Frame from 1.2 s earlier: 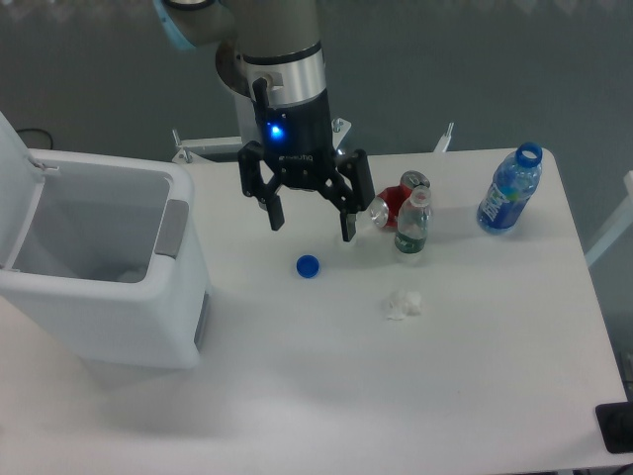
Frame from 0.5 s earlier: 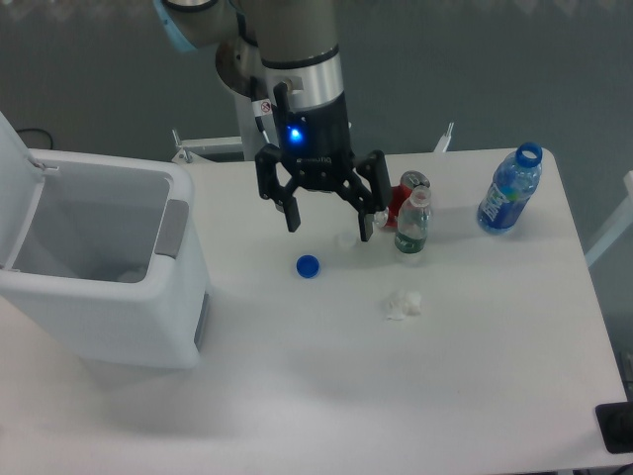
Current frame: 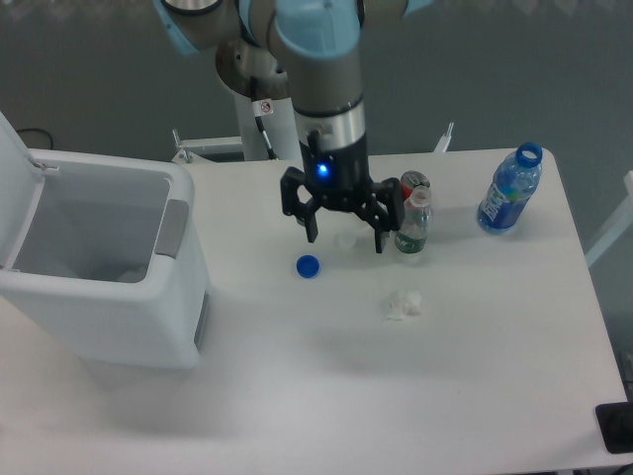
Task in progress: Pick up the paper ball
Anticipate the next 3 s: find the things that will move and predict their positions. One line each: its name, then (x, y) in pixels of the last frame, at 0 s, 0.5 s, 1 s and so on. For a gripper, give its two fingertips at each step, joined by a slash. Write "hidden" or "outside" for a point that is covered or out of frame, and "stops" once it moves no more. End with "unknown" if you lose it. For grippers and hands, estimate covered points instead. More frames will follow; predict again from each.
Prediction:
gripper: (376, 248)/(314, 238) (399, 262)/(342, 253) (422, 279)/(367, 268) (437, 286)/(385, 273) (441, 301)/(391, 286) (434, 305)/(391, 291) (415, 301)/(406, 298)

